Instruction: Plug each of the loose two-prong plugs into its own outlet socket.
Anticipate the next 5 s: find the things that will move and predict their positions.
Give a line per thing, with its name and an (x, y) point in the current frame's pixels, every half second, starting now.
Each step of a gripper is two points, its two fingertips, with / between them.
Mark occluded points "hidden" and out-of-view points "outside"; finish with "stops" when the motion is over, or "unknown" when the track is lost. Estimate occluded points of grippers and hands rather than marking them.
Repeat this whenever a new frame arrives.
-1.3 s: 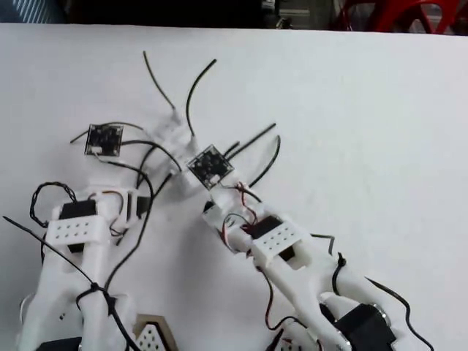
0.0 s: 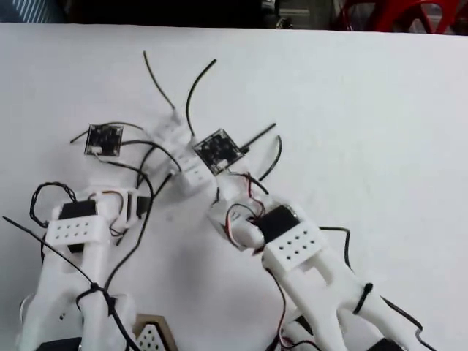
left gripper: (151, 203)/(112, 199) (151, 204)/(112, 200) (150, 199)/(110, 195) (142, 182)/(97, 180) (136, 178)/(91, 186) (137, 189)/(99, 206) (151, 208)/(115, 209) (181, 234)/(143, 222) (179, 249)/(144, 233) stops
right gripper: (215, 199)/(228, 187) (212, 202)/(221, 193) (210, 195)/(216, 189) (224, 187)/(231, 182) (256, 189)/(263, 185) (284, 196)/(292, 195) (295, 216)/(303, 215) (295, 224)/(303, 223) (295, 241)/(303, 241) stops

